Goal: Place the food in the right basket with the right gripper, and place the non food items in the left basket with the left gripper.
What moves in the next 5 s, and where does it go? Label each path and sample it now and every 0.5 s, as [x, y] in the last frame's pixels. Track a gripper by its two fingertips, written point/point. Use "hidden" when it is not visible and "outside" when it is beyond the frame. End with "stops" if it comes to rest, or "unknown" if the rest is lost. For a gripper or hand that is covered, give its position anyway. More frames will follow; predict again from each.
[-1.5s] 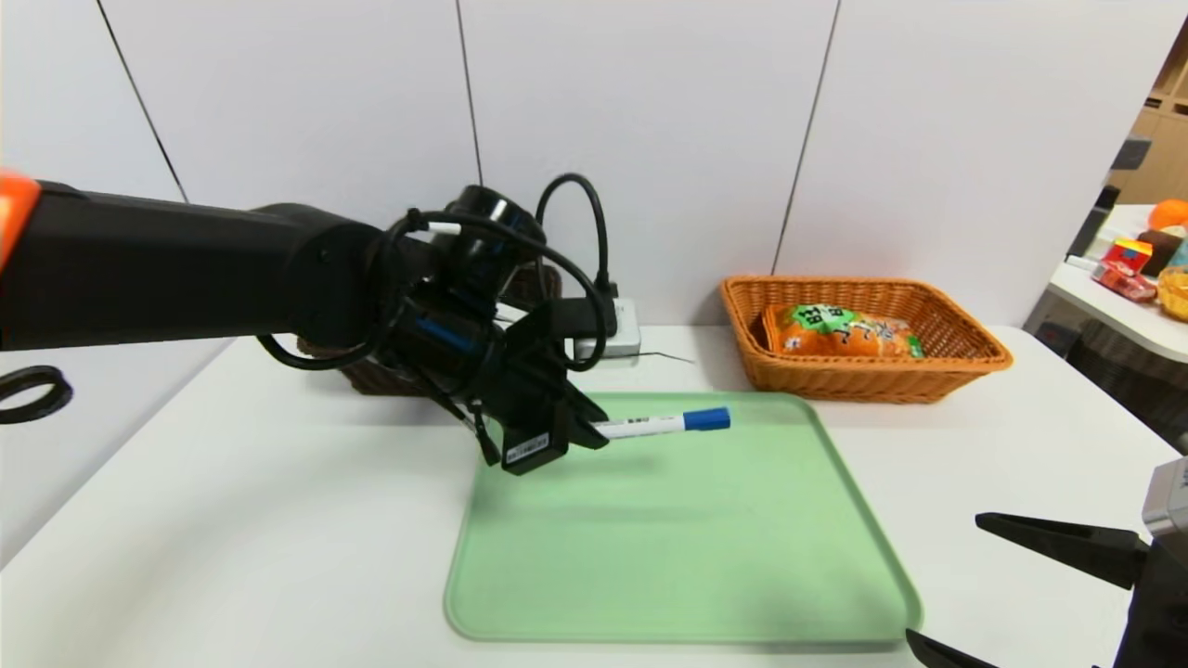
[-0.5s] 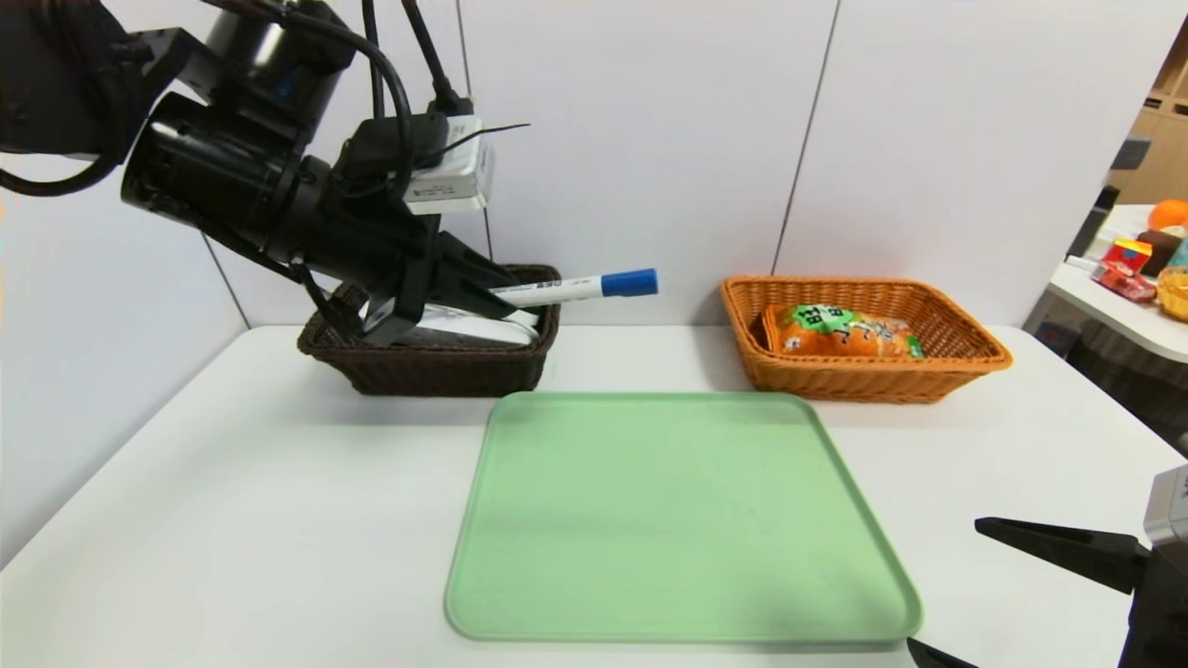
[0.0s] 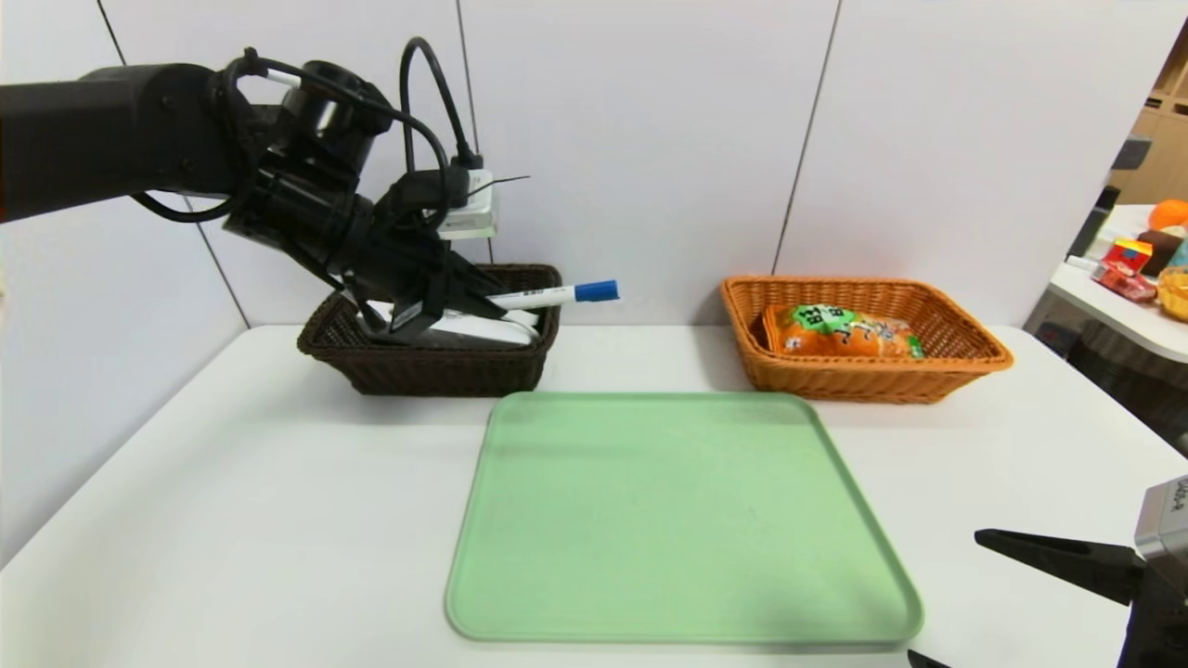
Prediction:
white marker with blue cap: [544, 297] [515, 298] [487, 298] [463, 301] [458, 308] hidden hidden hidden hidden hidden hidden
robot's left gripper: [502, 302]/[502, 310] [483, 312]/[484, 318] [445, 308]/[445, 315] [426, 306]/[426, 312] [424, 294]/[427, 323] [417, 269]/[423, 323] [377, 252]/[387, 326] [266, 278]/[292, 383] [139, 372]/[200, 491] [9, 474]/[124, 569] outside/[14, 630]
robot's right gripper: [918, 660]/[981, 544] [917, 656]/[980, 542] [914, 657]/[978, 543] [911, 654]/[974, 540] [908, 654]/[972, 540] [906, 651]/[970, 537] [907, 646]/[973, 535] [911, 601]/[986, 503] [936, 459]/[1033, 400] [1002, 413]/[1124, 369] [1092, 402]/outside

